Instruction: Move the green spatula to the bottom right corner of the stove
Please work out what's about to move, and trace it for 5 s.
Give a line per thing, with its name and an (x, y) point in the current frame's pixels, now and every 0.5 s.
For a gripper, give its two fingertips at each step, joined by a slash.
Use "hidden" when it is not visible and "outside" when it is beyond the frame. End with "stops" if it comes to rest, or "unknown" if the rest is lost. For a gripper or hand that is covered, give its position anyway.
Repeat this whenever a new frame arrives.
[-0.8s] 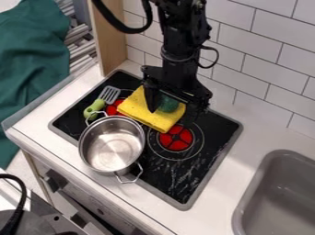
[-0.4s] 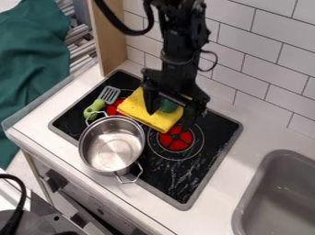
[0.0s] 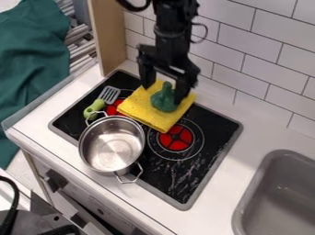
spatula with green handle: (102, 102) (102, 102) (102, 102) (102, 102) (99, 98) (98, 90) (99, 78) (130, 88) (150, 120) (151, 155) (180, 161)
black robot gripper: (147, 88)/(177, 104) (112, 81)/(143, 89) (86, 84)/(117, 88) (83, 102)/(111, 107) (86, 103)/(105, 107) (89, 96)/(103, 99) (90, 86)/(104, 89) (121, 94)/(137, 100) (140, 128)/(156, 136) (139, 165)/(156, 173) (167, 169)/(186, 178)

